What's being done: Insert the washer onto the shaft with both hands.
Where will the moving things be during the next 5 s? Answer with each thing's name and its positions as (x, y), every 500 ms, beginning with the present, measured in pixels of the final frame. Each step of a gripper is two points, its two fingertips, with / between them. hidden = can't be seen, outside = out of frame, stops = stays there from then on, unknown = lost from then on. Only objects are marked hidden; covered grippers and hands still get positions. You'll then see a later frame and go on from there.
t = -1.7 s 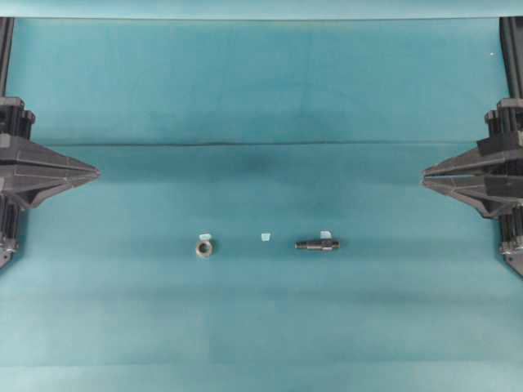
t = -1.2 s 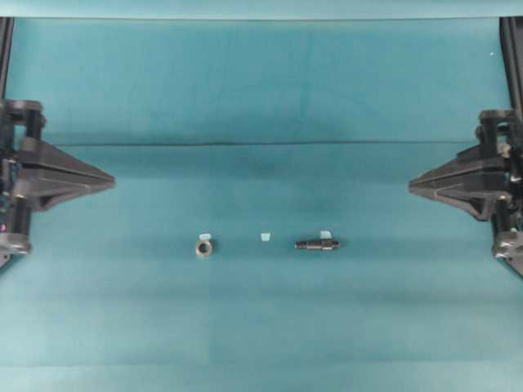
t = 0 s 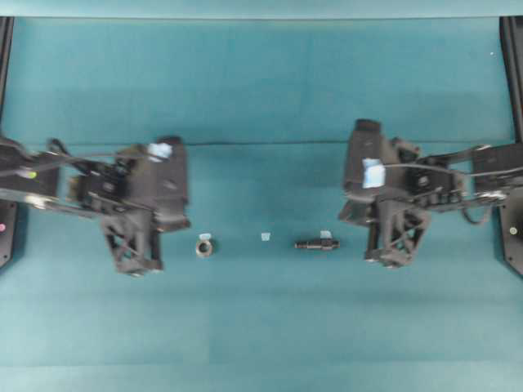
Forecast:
robot's left gripper: (192, 227)/(192, 229) (203, 234)/(203, 235) (204, 214)/(204, 264) (205, 215)/(205, 267) (206, 220)/(206, 269) (208, 225)/(207, 273) (209, 229)/(208, 276) (209, 229)/(208, 276) (209, 227)/(209, 274) stops
robot's right gripper: (342, 215)/(342, 215) (336, 224)/(336, 223) (325, 250)/(329, 203) (327, 261)/(329, 207) (327, 267)/(329, 214) (326, 269)/(327, 217) (325, 270)/(326, 219) (325, 270)/(326, 219) (325, 270)/(326, 219) (326, 268)/(327, 221) (328, 261)/(329, 225)

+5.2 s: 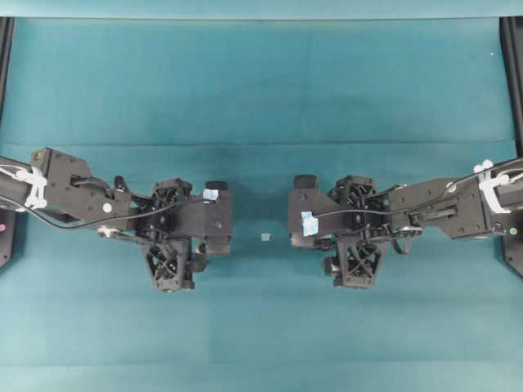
silver ring washer: (204, 248) (204, 248) hidden hidden hidden hidden (217, 240) (228, 235) (242, 228) (259, 233) (270, 236)
robot's left gripper: (209, 232)/(209, 268) (209, 232)/(209, 268) (209, 241)/(209, 259) (210, 241)/(209, 259) (209, 241)/(208, 259) (210, 240)/(209, 258) (221, 235)/(220, 254) (236, 229)/(235, 249) (246, 218)/(246, 238) (260, 226)/(259, 246) (275, 229)/(275, 249)
robot's right gripper: (329, 256)/(330, 228) (331, 247)/(331, 233) (331, 243)/(331, 240) (332, 243)/(332, 240) (331, 243)/(331, 240) (329, 239)/(329, 235) (321, 236)/(322, 233) (324, 239)/(324, 235) (331, 242)/(331, 239) (327, 254)/(327, 250) (322, 254)/(322, 251)

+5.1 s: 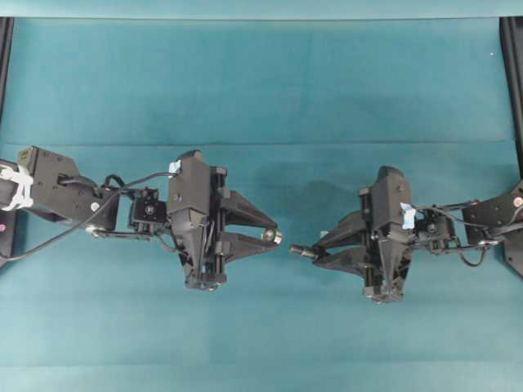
silver ring washer: (272, 236) (274, 241) (276, 242) (278, 243) (282, 244) (286, 245) (287, 246) (289, 248) stops
dark metal shaft: (312, 253) (299, 251) (296, 249) stops
robot's left gripper: (275, 229)/(275, 249) (278, 234)/(277, 254) (278, 235)/(277, 255) (279, 235)/(278, 255) (285, 236)/(284, 256) (288, 238)/(288, 258) (287, 239)/(287, 259) (292, 240)/(292, 260) (294, 242)/(294, 261) (297, 242)/(297, 262) (298, 241)/(298, 262)
robot's right gripper: (321, 254)/(321, 251) (311, 254)/(311, 250) (309, 252)/(309, 249) (305, 250)/(305, 247) stops

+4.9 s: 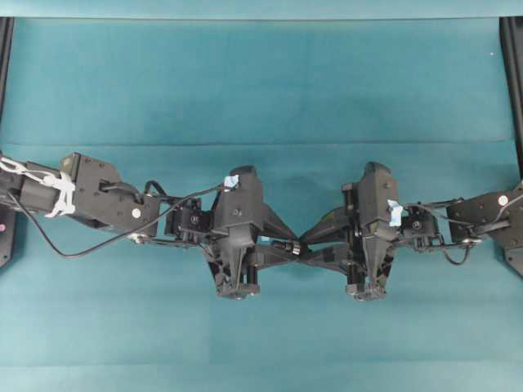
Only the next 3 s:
robot's left gripper: (298, 242)/(298, 261) (297, 225)/(298, 275) (263, 210)/(262, 262) (229, 205)/(226, 258) (225, 206)/(222, 258) stops

